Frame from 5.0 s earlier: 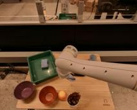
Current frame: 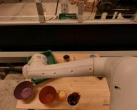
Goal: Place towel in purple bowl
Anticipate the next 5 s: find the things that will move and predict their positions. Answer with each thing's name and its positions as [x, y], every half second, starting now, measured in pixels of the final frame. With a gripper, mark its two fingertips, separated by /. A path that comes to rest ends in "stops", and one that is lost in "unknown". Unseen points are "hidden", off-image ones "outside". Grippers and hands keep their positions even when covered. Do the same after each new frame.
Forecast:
robot gripper: [30, 72]/[30, 74] [27, 72]/[28, 74] [25, 72]/[26, 74] [22, 72]/[23, 75] [20, 73]/[21, 75] [19, 73]/[20, 75] [18, 72]/[20, 74] [18, 72]/[19, 74] [18, 71]/[19, 74] stops

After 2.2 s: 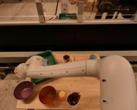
light blue towel: hidden hidden hidden hidden hidden hidden hidden hidden hidden [25, 83] [23, 89]
robot gripper: [19, 73]/[20, 75] [19, 72]/[20, 75] [18, 72]/[20, 74] [18, 72]/[19, 74] [18, 71]/[19, 73] [17, 71]/[19, 73] [16, 73]/[18, 75] [17, 76]/[19, 78] [18, 79]/[20, 81] [18, 81]/[22, 84] [11, 76]/[24, 88]

